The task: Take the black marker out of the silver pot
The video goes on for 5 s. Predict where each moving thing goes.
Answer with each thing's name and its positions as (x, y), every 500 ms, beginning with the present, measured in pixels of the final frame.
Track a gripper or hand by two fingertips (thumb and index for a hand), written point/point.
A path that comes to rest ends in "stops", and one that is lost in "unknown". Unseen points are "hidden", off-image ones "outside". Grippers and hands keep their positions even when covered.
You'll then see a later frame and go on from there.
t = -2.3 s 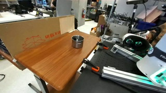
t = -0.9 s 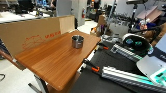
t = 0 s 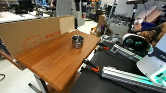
operator's hand: (138, 23)/(135, 24) (139, 25)/(136, 25) (138, 23)/(135, 24) (149, 10)/(146, 11) (151, 7)/(148, 8) (148, 11)/(145, 12) (146, 12)/(143, 14) (144, 14)/(142, 15) (144, 15)/(141, 16) (144, 14)/(141, 15) (145, 12)/(142, 13)
gripper: (78, 11)/(84, 12) (74, 17)/(85, 17) (75, 20)/(87, 21) (75, 20)/(87, 21) (76, 23)/(88, 23) (79, 30)/(89, 30) (75, 32)/(85, 33) (72, 35)/(82, 38) (72, 38)/(81, 40) (72, 38)/(77, 40) (73, 39)/(75, 39)

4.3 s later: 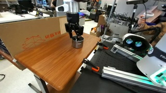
black and white marker: (77, 41) (77, 41) (77, 40) (75, 33) (73, 21) (82, 23) (86, 30) (85, 35) (83, 37) stops
operator's hand: (143, 15)/(141, 16) (144, 13)/(142, 14) (146, 10)/(143, 11) (146, 6)/(142, 7) (143, 6)/(138, 8) (136, 15)/(133, 19) (132, 20)/(128, 22) (130, 24)/(125, 26) (130, 24)/(126, 26) (130, 22)/(126, 24) (134, 16)/(129, 19)
gripper: (72, 38)/(78, 40) (73, 39)/(75, 40) (73, 38)/(75, 39) (69, 30)/(71, 31) (68, 15)/(69, 16) (80, 19)/(80, 20) (83, 26)/(83, 27) (82, 33)/(81, 33) (78, 37)/(78, 38) (78, 35)/(77, 37) (75, 31)/(75, 34)

